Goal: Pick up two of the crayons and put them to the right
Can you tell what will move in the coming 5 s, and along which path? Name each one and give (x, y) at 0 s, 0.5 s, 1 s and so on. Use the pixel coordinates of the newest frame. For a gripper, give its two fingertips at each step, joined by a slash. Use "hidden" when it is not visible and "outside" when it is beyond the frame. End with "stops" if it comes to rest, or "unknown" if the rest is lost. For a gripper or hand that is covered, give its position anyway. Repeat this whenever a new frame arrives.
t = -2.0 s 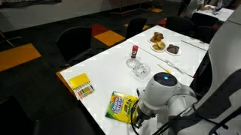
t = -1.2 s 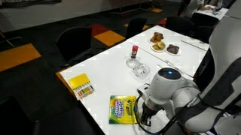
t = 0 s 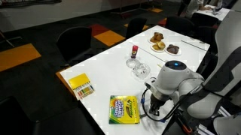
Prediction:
yellow Crayola marker box: (124, 109) (124, 109) (124, 109) (124, 109) (124, 109) (124, 109) (124, 110) (124, 110) (124, 111) (127, 106) (131, 99)
gray marker: (137, 117) (137, 117) (137, 117) (137, 117) (137, 117) (137, 117) (137, 117) (138, 118) (139, 119) (141, 114) (145, 106)
gripper: (150, 112)/(150, 112) (151, 114)/(154, 122) (143, 107)/(150, 122) (142, 107)/(150, 122) (141, 105)/(148, 120) (140, 108)/(146, 123) (141, 111)/(144, 120) (141, 112)/(142, 114) (143, 116)/(144, 119) (152, 122)/(153, 125) (153, 111)/(154, 113)

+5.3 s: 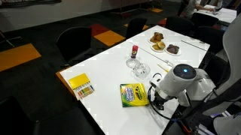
yellow Crayola marker box: (134, 95) (134, 94) (135, 93) (133, 93) (126, 94) (119, 95) (117, 98) (118, 101) (118, 105) stops
gray marker: (147, 101) (147, 100) (147, 98) (144, 98) (136, 102) (127, 106) (125, 112) (124, 119) (124, 127) (125, 132) (129, 133)
gripper: (154, 102)/(154, 105) (154, 100)/(154, 103) (154, 101)/(154, 103) (152, 103)/(152, 104) (143, 110)/(142, 111) (133, 110)/(132, 111) (134, 114)/(133, 115) (137, 124)/(135, 125) (136, 133)/outside outside outside

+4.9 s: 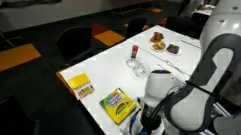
gray marker: (128, 133) (139, 121) (150, 95) (165, 73) (175, 61) (180, 60) (179, 61) (170, 67) (160, 72) (150, 76) (145, 79)
gripper: outside (149, 127)/(148, 129) (158, 101)/(157, 103) (173, 78)/(172, 79) (186, 64)/(185, 65) (185, 62)/(184, 63) (186, 65)/(185, 66) (172, 72)/(171, 73) (168, 75)/(165, 76) (160, 75)/(154, 78) (151, 82)/(144, 87)

